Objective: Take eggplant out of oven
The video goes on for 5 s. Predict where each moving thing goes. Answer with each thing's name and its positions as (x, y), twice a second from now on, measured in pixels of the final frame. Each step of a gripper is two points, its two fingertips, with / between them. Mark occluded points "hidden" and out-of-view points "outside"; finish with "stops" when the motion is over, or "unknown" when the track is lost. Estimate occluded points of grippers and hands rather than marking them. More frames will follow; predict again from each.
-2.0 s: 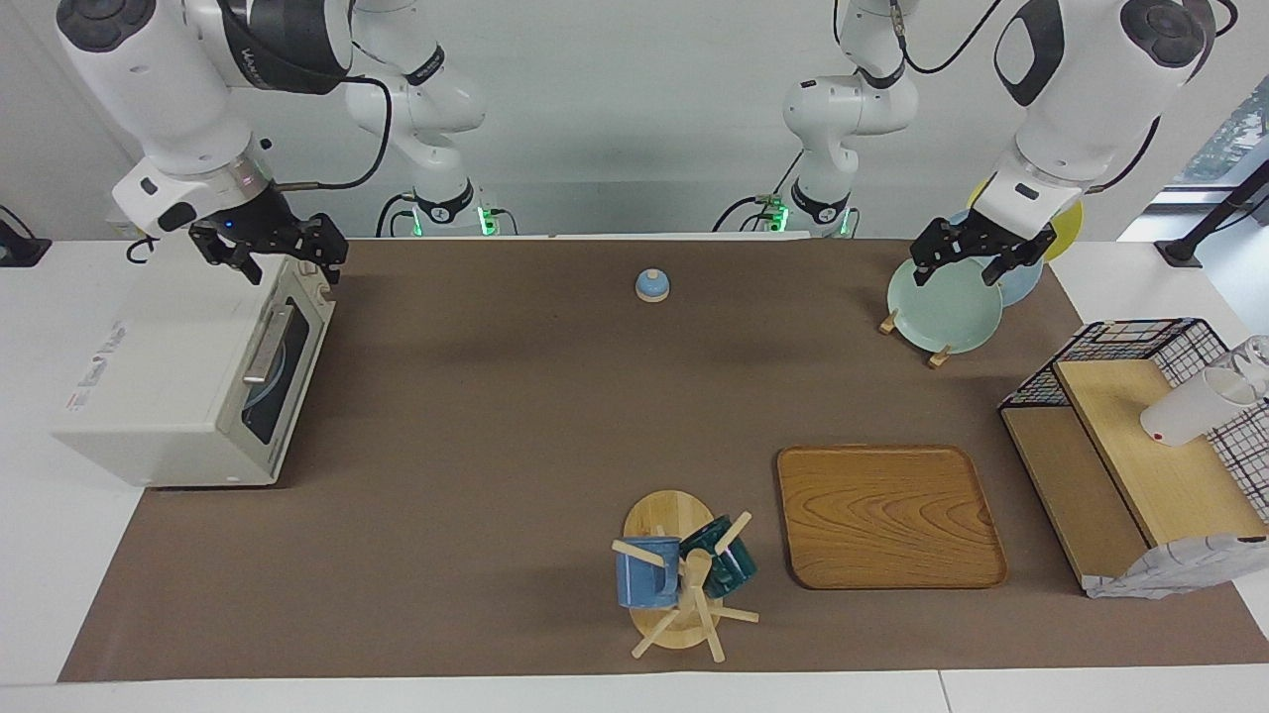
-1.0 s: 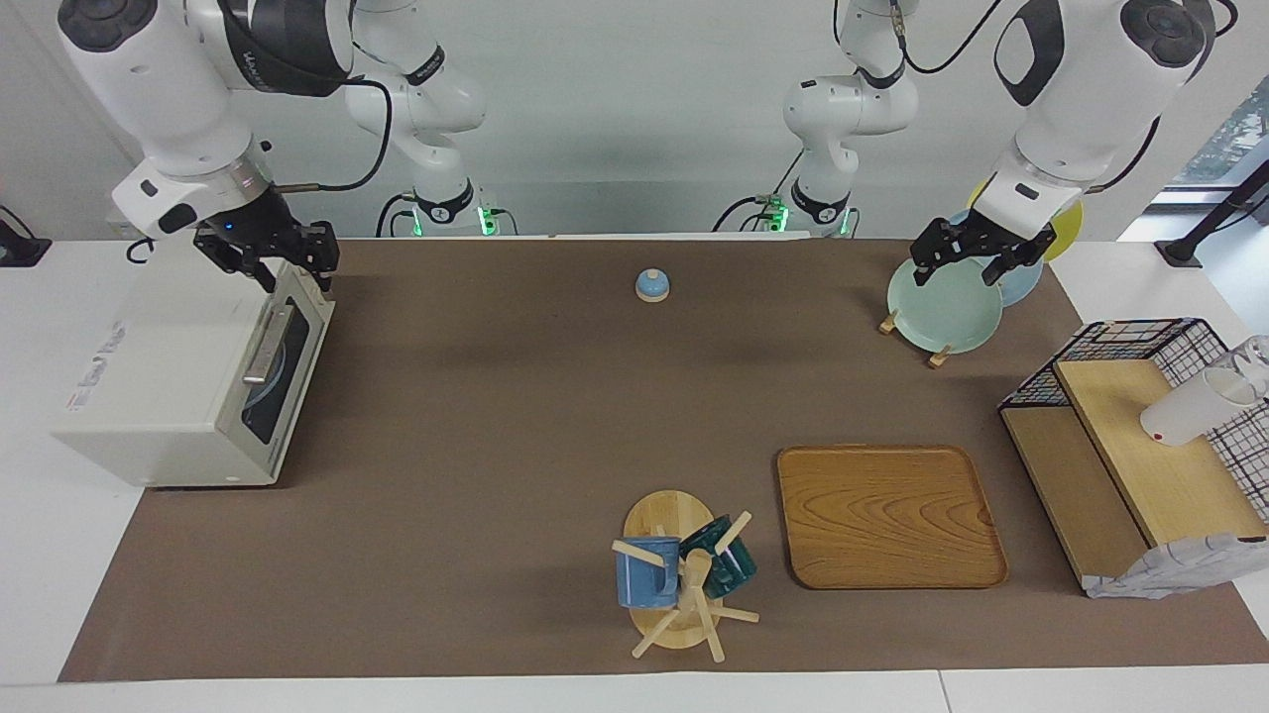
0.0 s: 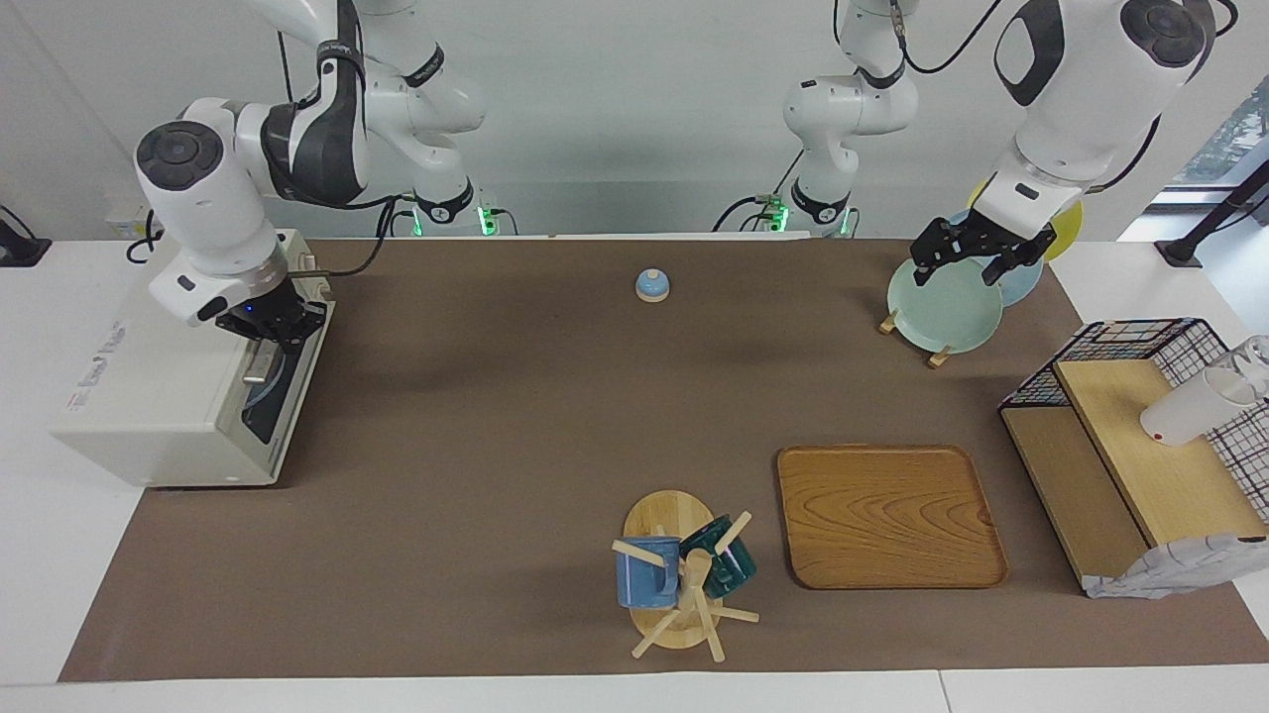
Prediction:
oven door with glass window: (283, 372) (284, 372) (293, 372) (316, 378) (339, 394) stops
light blue plate: (276, 370) (276, 370) (276, 370) (276, 370) (276, 370) (276, 370) (276, 370) (279, 372) (275, 383) (328, 384) (452, 363)
dark purple eggplant: hidden hidden hidden (242, 382) (256, 381) (262, 380) (262, 380) (262, 380) (259, 389) (314, 392) (437, 371)
robot's right gripper: (290, 348)/(290, 348) (276, 343)/(277, 343) (291, 346)/(292, 346) (360, 370)/(361, 370) (403, 406)/(403, 406) (402, 411)/(409, 410) (377, 379)/(403, 379) (330, 374)/(355, 374) (328, 381)/(342, 380) (375, 369)/(377, 369) (512, 349)/(514, 349)

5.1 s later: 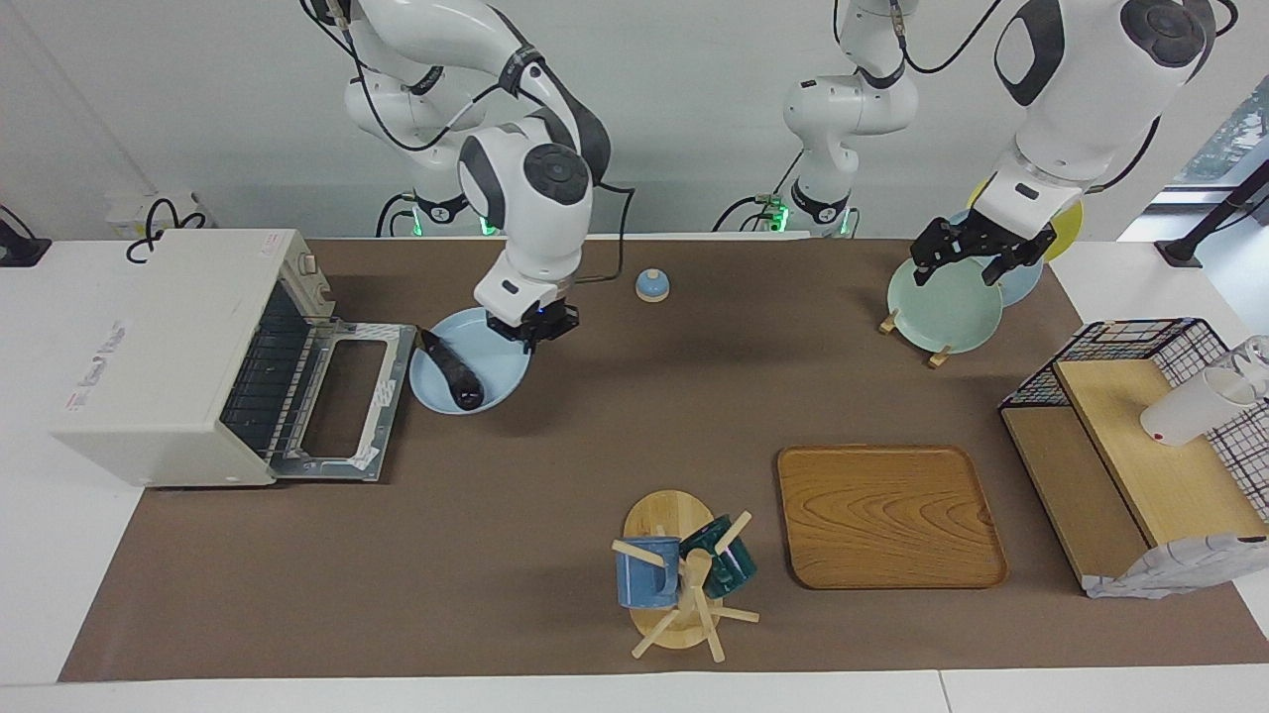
oven door with glass window: (345, 400) (345, 400) (345, 400) (345, 400) (345, 400) (345, 400) (345, 400) (332, 392) (315, 381) (299, 372) (287, 372)
light blue plate: (468, 360) (600, 375) (643, 384) (639, 391) stops
dark purple eggplant: (452, 368) (584, 383) (626, 392) (645, 391) (636, 392) (625, 394) stops
robot's left gripper: (923, 280)/(987, 278) (923, 280)/(987, 278) (923, 280)/(987, 278) (923, 280)/(987, 278) (916, 285)/(979, 281) (801, 330)/(859, 322) (648, 356)/(702, 354) (605, 377)/(656, 381) (605, 383)/(652, 387) (606, 387)/(647, 392) (618, 391)/(634, 393)
robot's right gripper: (527, 350)/(529, 350) (659, 370)/(661, 370) (694, 376)/(695, 376) (673, 390)/(696, 390) (564, 393)/(595, 393) (463, 387)/(464, 387) (424, 402)/(424, 402) (403, 407)/(403, 407) (394, 397)/(395, 397) (308, 359)/(308, 359) (285, 330)/(297, 330)

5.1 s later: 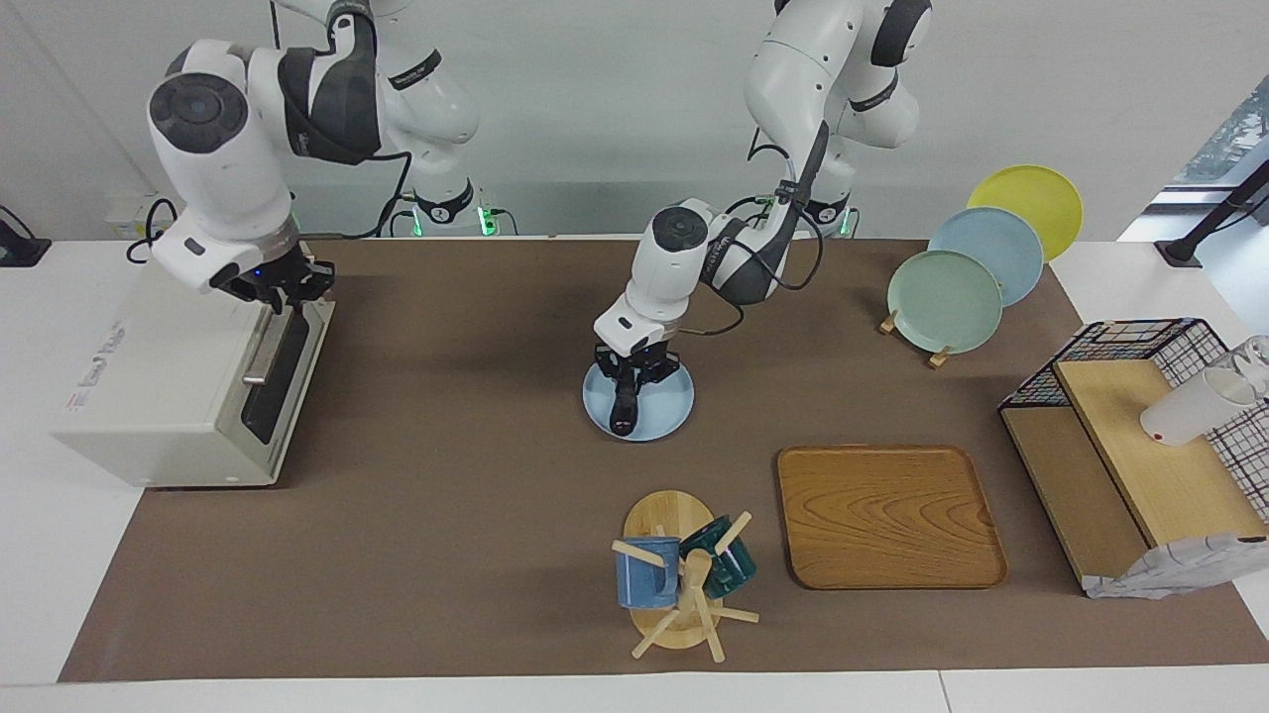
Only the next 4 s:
dark purple eggplant: (625, 396) (651, 405) (748, 432) (863, 479) (898, 514) stops
robot's left gripper: (618, 392)/(634, 393) (632, 401)/(648, 402) (728, 421)/(745, 420) (881, 478)/(897, 476) (888, 505)/(905, 503) (890, 487)/(944, 483) (928, 370)/(989, 366) (909, 294)/(970, 290) (890, 280)/(951, 276)
robot's right gripper: (281, 309)/(299, 309) (306, 289)/(360, 283) (298, 281)/(367, 275) (306, 277)/(375, 274) (272, 274)/(340, 276) stops

